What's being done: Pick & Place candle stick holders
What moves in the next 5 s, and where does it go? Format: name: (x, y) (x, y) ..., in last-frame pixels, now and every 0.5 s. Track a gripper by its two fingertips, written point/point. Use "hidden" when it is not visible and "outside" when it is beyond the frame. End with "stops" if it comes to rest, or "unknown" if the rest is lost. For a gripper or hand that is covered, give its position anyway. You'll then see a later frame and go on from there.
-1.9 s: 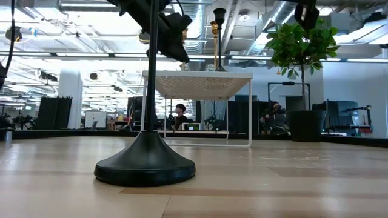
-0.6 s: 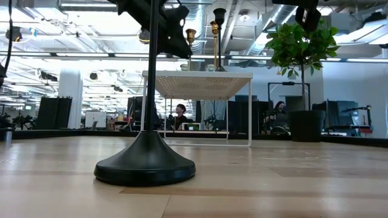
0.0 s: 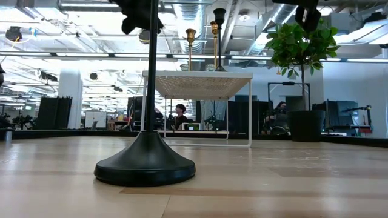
black candlestick holder: (150, 93) (150, 93) (150, 93) (150, 93) (150, 93) (150, 93) (151, 93) (152, 93) (150, 87) (145, 57) (173, 14)
robot's left gripper: (162, 32)/(164, 28) (131, 17)/(131, 16) (113, 21)/(113, 21) (128, 17)/(127, 16) (140, 61)/(136, 57) (147, 62)/(129, 44) (149, 54)/(128, 33) (168, 63)/(150, 42) (174, 61)/(161, 44) (171, 41)/(171, 39) outside
robot's right gripper: outside outside outside outside (281, 5)/(281, 5) (282, 7)/(282, 7) (282, 7)/(282, 7) (282, 6)/(282, 6) (283, 6)/(283, 6) (283, 5)/(283, 5) (286, 8)/(286, 8)

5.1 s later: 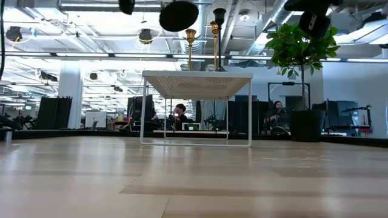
black candlestick holder: (180, 5) (185, 18) (185, 32) (184, 36) stops
robot's left gripper: outside (191, 15)/(191, 15) (191, 39)/(191, 39) (191, 49)/(191, 49) (191, 51)/(194, 50) (187, 44)/(193, 40) (176, 36)/(183, 30) (169, 2)/outside outside outside outside
robot's right gripper: (286, 8)/(286, 8) (287, 11)/(287, 11) (289, 15)/(289, 15) (289, 16)/(289, 16) (290, 17)/(290, 17) (290, 17)/(290, 17) (290, 17)/(290, 17) (290, 17)/(290, 17) outside outside outside

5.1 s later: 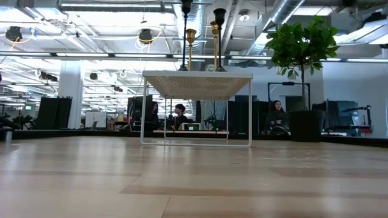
robot's right gripper: outside outside (325, 1)/(325, 1) (303, 40)/(303, 40) (300, 61)/(300, 61) stops

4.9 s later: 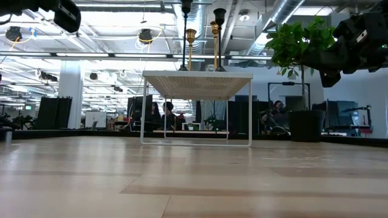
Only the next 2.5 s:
robot's left gripper: outside (66, 7)/(66, 7) (66, 42)/(66, 41) stops

